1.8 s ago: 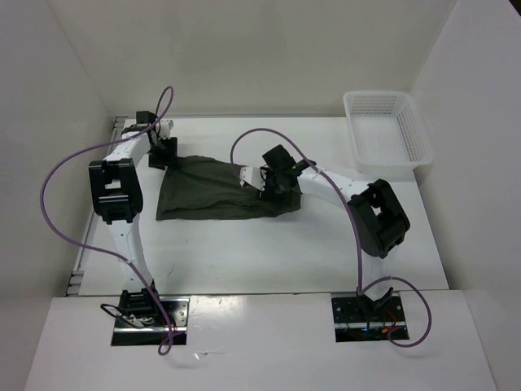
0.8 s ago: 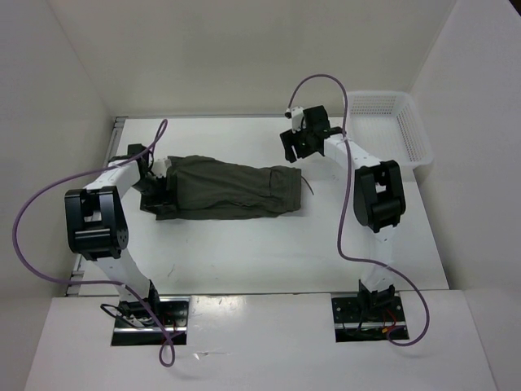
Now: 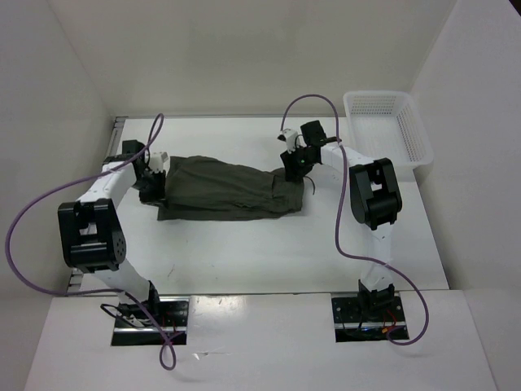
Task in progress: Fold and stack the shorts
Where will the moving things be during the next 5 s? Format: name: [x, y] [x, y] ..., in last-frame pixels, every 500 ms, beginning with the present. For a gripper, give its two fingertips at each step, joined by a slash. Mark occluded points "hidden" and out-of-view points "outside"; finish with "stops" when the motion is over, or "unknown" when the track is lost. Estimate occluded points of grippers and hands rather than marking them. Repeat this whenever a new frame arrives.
robot's left gripper: [167, 207]/[167, 207] [166, 232]/[166, 232] [164, 196]/[175, 195] [178, 174]/[189, 173] [182, 175]/[193, 174] [181, 174]/[192, 174] [185, 175]/[187, 175] [187, 179]/[187, 179] stops
robot's right gripper: [287, 180]/[293, 175] [286, 179]/[296, 172] [276, 154]/[287, 142] [237, 199]/[238, 193] [234, 219]/[235, 207] [235, 219]/[237, 209] [237, 214]/[237, 214] [243, 228]/[242, 223] [237, 223]/[238, 218] [239, 218]/[239, 217] [240, 218]/[240, 216]

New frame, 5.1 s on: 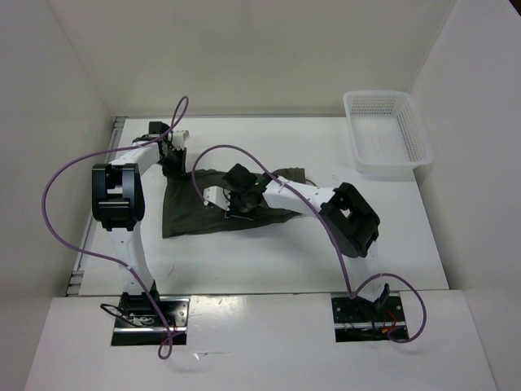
robot's left gripper: [187, 179]/[187, 179] [188, 179]/[188, 179] [188, 179]/[188, 179] [188, 179]/[188, 179] [187, 179]/[187, 179] [187, 179]/[187, 179] [187, 179]/[187, 179] [186, 179]/[189, 179] [177, 169]/[187, 169] [160, 178]/[171, 178] [169, 178]/[169, 178]
robot's right gripper: [241, 218]/[241, 215] [247, 219]/[247, 216] [251, 221]/[250, 215] [252, 220]/[251, 215] [253, 217]/[253, 217] [257, 223]/[257, 223] [263, 240]/[261, 230] [251, 175]/[264, 158] [292, 194]/[311, 191] [291, 205]/[309, 206] [294, 209]/[294, 209]

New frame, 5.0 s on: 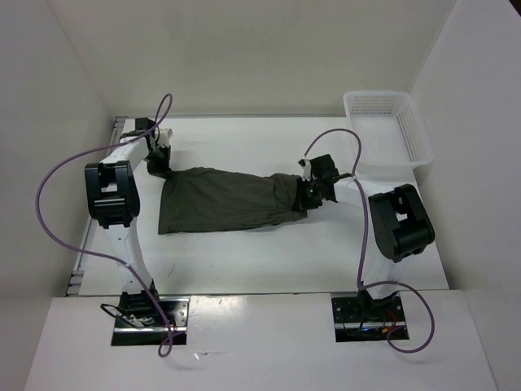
dark olive shorts: [225, 201] [228, 198] [260, 180] [270, 170] [262, 168] [251, 171] [244, 170] [247, 173] [247, 173] [246, 174] [245, 177]
robot's left gripper: [169, 178]/[169, 178] [155, 176]/[170, 175] [173, 193]/[190, 191] [218, 182]/[233, 183] [227, 181]/[233, 181] [228, 181]/[233, 181] [211, 176]/[221, 176] [183, 163]/[200, 160] [212, 165]/[230, 167] [217, 169]/[221, 170] [204, 158]/[223, 161]
robot's right gripper: [294, 209]/[294, 209] [297, 202]/[297, 202] [322, 171]/[323, 171] [339, 153]/[339, 152] [290, 154]/[291, 154] [249, 173]/[249, 172] [229, 184]/[241, 167] [228, 161]/[242, 144] [277, 178]/[289, 164] [278, 188]/[278, 188] [267, 208]/[276, 194]

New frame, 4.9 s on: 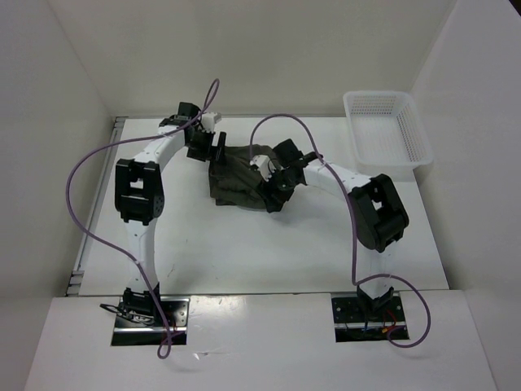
robot's left gripper: [207, 160]/[225, 163] [212, 153]/[225, 157] [216, 184]/[232, 188] [227, 190]/[231, 191] [221, 186]/[221, 186] [216, 212]/[223, 213] [202, 167]/[218, 169] [208, 165]/[223, 166] [213, 156]/[222, 158] [219, 132]/[231, 137] [232, 187]/[241, 190]
robot's right gripper: [268, 211]/[277, 197] [273, 153]/[284, 144] [268, 158]/[280, 150] [269, 159]/[280, 154] [275, 154]/[275, 154] [269, 157]/[282, 154] [272, 147]/[288, 140] [278, 189]/[291, 182] [280, 197]/[291, 188] [270, 155]/[280, 145] [275, 153]/[277, 152]

